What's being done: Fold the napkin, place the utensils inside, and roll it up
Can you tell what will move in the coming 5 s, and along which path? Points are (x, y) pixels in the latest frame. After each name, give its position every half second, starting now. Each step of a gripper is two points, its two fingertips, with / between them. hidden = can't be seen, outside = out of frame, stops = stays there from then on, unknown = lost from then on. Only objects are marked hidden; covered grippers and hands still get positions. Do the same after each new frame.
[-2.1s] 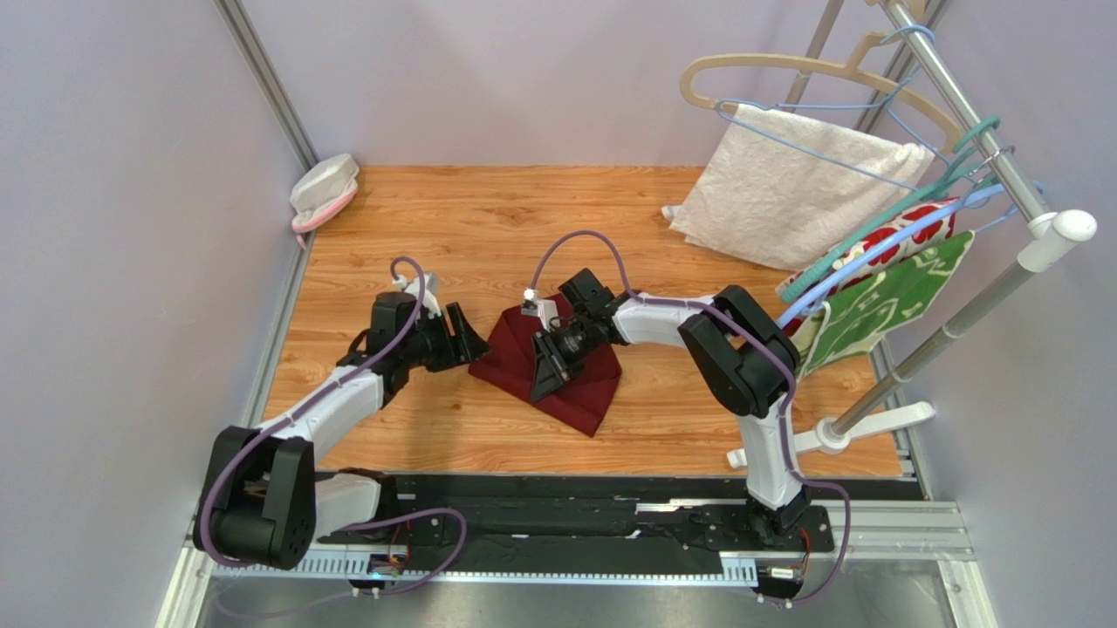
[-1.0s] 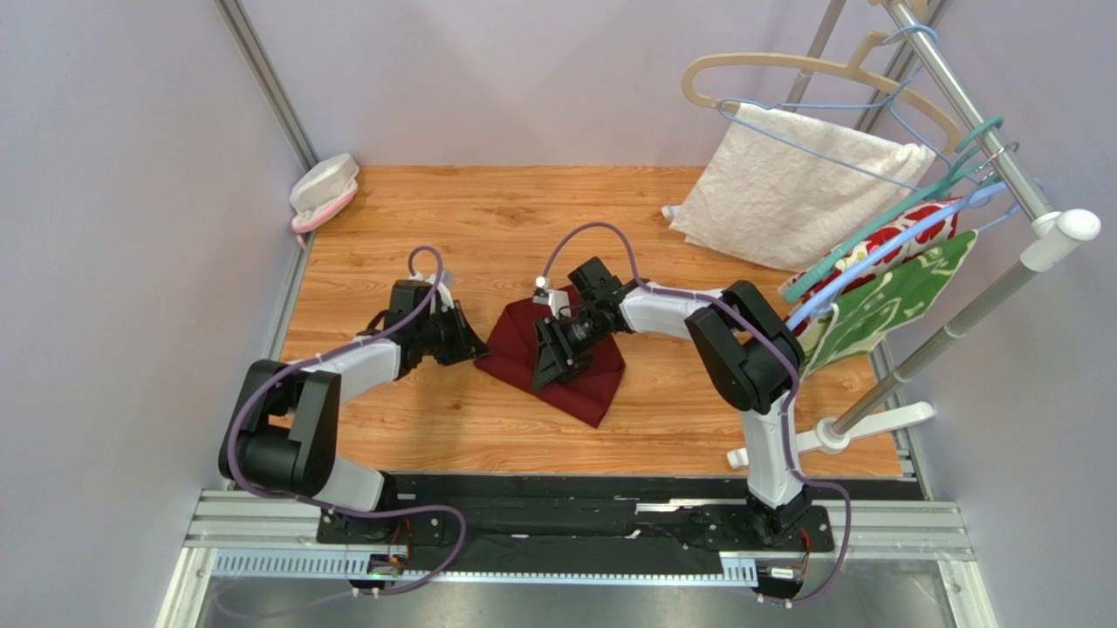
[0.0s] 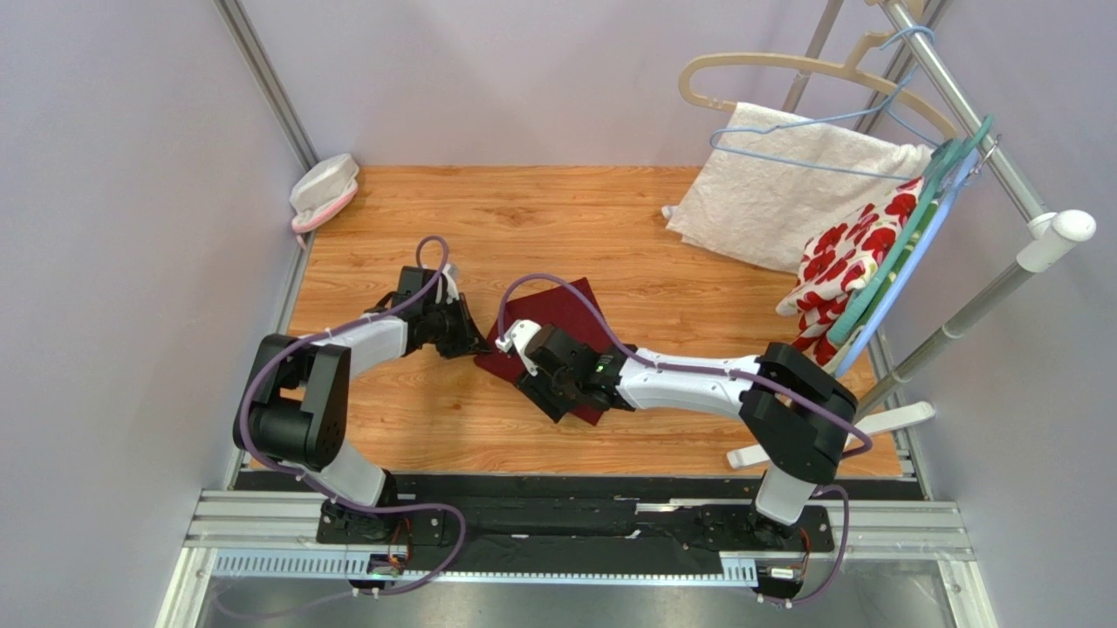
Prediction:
red floral cloth on hanger: (853, 270) (860, 272) (864, 262) stops
green patterned cloth on hanger: (892, 276) (888, 288) (888, 286) (884, 293) stops
left gripper: (487, 349)/(482, 356) (490, 342)/(480, 354) (482, 323)/(466, 337) (491, 333)/(475, 348) (506, 338)/(490, 355) (517, 345)/(500, 359) (521, 343)/(504, 357) (515, 341)/(499, 356) (513, 336)/(496, 353) (503, 325)/(486, 345) (480, 311)/(464, 333)
right gripper: (520, 389)/(557, 420) (529, 386)/(564, 413) (546, 392)/(560, 398) (542, 393)/(552, 397) (539, 391)/(550, 394) (540, 391)/(552, 393) (539, 386)/(562, 392) (509, 392)/(550, 426) (511, 392)/(551, 421) (523, 385)/(553, 407) (539, 388)/(553, 393)

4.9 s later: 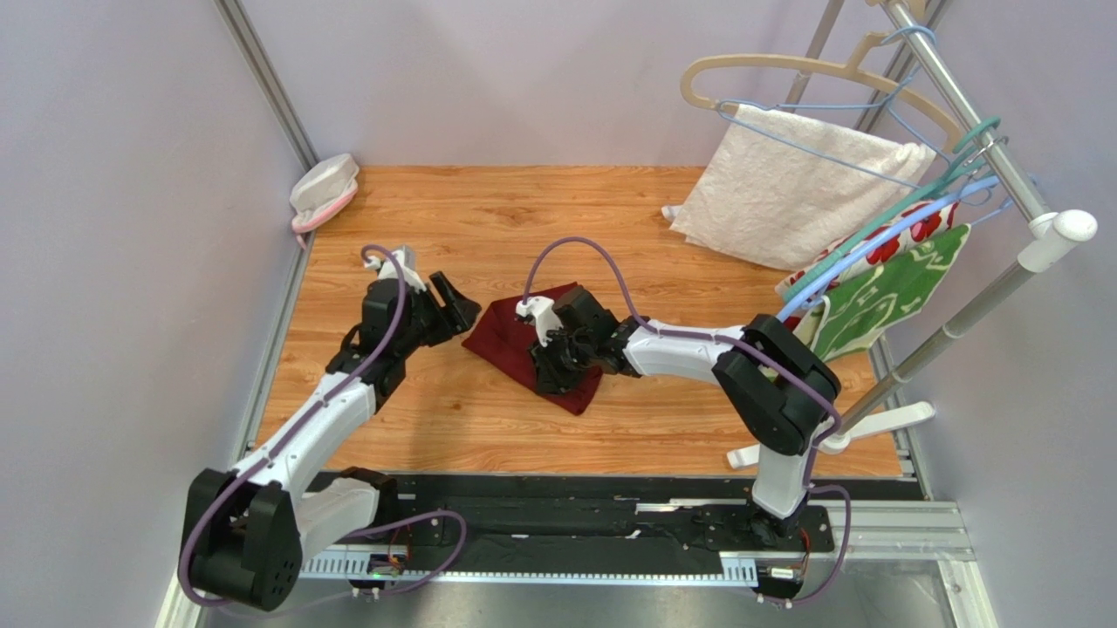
dark red napkin: (545, 345) (543, 352) (545, 354) (550, 359) (559, 368) (562, 373) (562, 373) (562, 373) (557, 380) stops
left gripper: (480, 307)/(464, 330) (478, 345)/(464, 361) (485, 344)/(471, 359) (491, 343)/(476, 358) (492, 350)/(482, 361) (492, 351)/(483, 361) (491, 351)/(482, 361) (492, 341)/(478, 358) (491, 332)/(475, 351) (493, 351)/(477, 366) (495, 354)/(481, 368)
right gripper: (539, 387)/(553, 392) (538, 394)/(548, 398) (539, 396)/(550, 398) (544, 401)/(555, 402) (552, 407)/(567, 406) (538, 397)/(557, 401) (490, 396)/(530, 426) (498, 389)/(535, 416) (527, 402)/(539, 409) stops

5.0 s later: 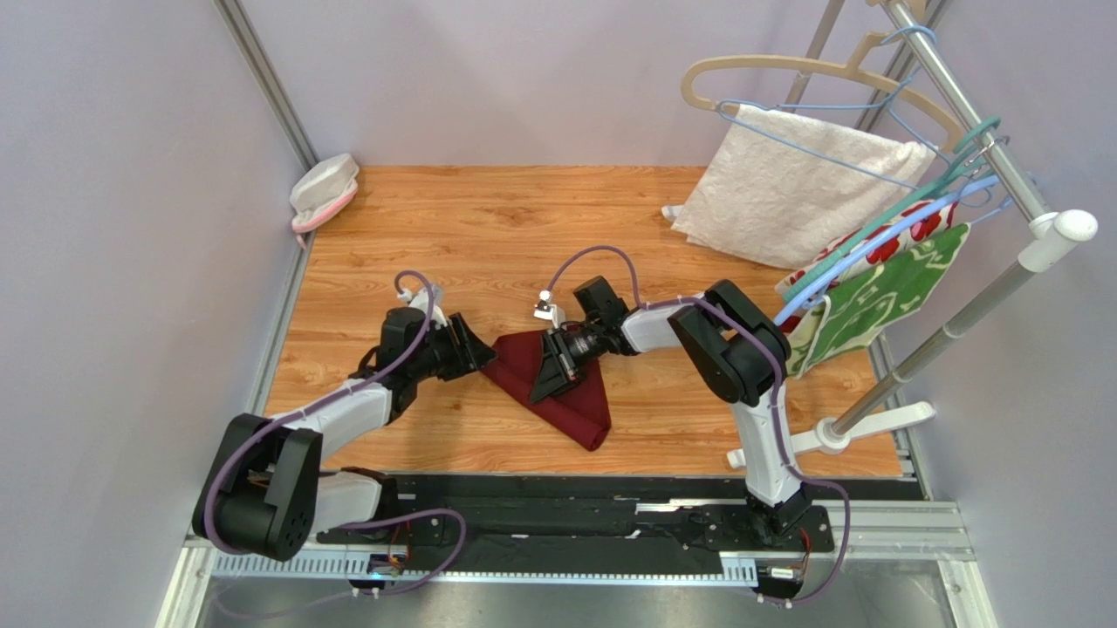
left gripper: (496, 354)/(482, 368) (494, 358)/(487, 367) (498, 353)/(491, 361) (499, 350)/(492, 358) (497, 348)/(490, 357) (498, 342)/(487, 353) (496, 330)/(480, 347) (487, 330)/(473, 348) (488, 344)/(472, 361) (492, 346)/(479, 359) (492, 347)/(484, 356)
right gripper: (529, 399)/(539, 401) (529, 395)/(544, 396) (531, 381)/(552, 383) (521, 375)/(549, 392) (505, 387)/(544, 423) (506, 387)/(546, 420) (509, 387)/(545, 418) (522, 389)/(545, 409) (532, 387)/(544, 391) stops

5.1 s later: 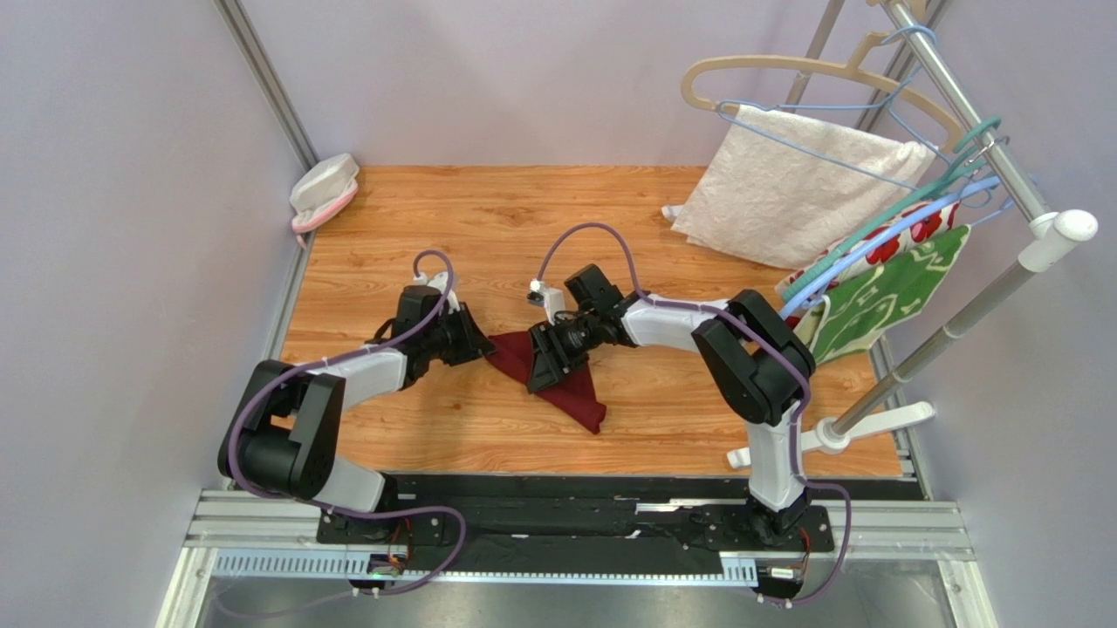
right gripper: (531, 389)/(548, 387) (510, 378)/(541, 406) (499, 382)/(539, 414) (505, 381)/(544, 406) (526, 367)/(546, 383) (531, 376)/(542, 381) (531, 375)/(541, 377) (531, 369)/(546, 369) (520, 359)/(545, 366) (486, 369)/(522, 404) (488, 369)/(531, 402)

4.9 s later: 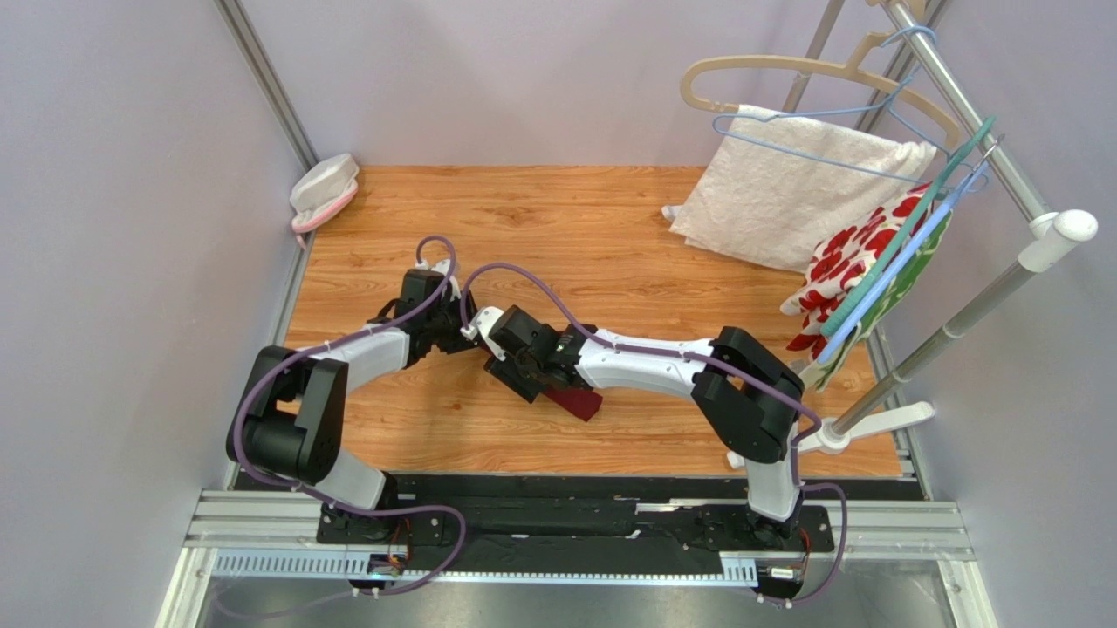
right gripper: (487, 370)/(531, 403) (490, 368)/(534, 398) (529, 365)/(542, 372) (524, 377)/(534, 378) (524, 377)/(534, 377) (507, 371)/(531, 381) (479, 368)/(514, 404) (478, 374)/(524, 406) (483, 374)/(528, 405) (490, 372)/(533, 398) (519, 364)/(544, 378)

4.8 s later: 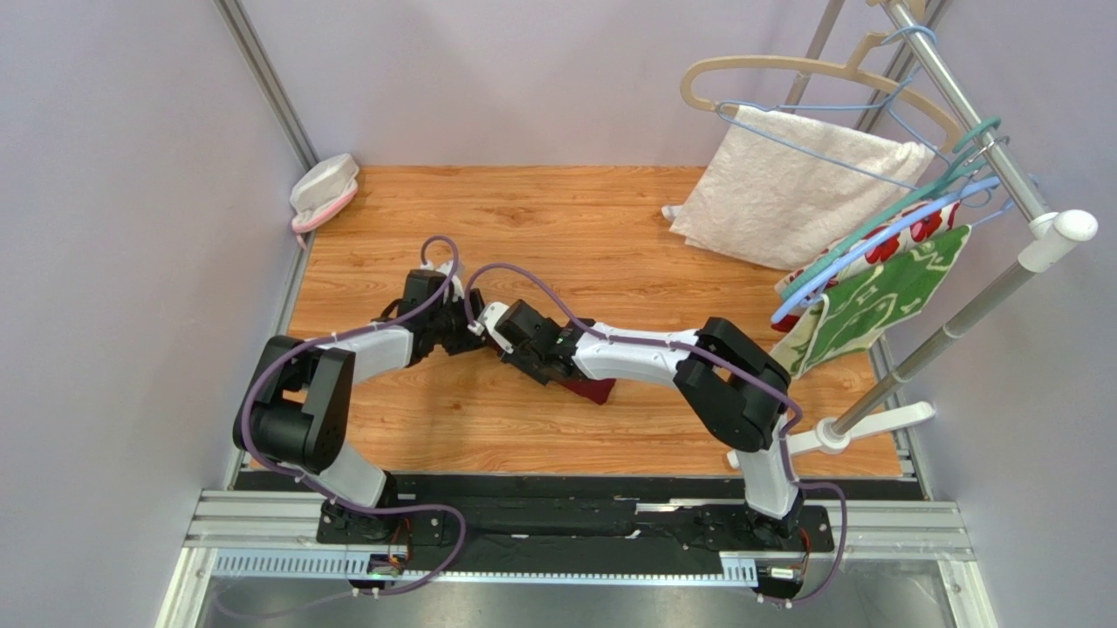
dark red napkin: (550, 363) (545, 366) (542, 376) (542, 379) (543, 379) (543, 379) (543, 375) (541, 365) (539, 363) (534, 357) (531, 349)
right gripper: (511, 363)/(545, 384) (530, 366)/(543, 370) (524, 374)/(535, 376) (522, 375)/(538, 374) (508, 358)/(531, 373) (480, 367)/(520, 397) (485, 373)/(527, 400) (525, 363)/(542, 372) (527, 361)/(538, 363) (521, 349)/(533, 351) (518, 340)/(538, 344)

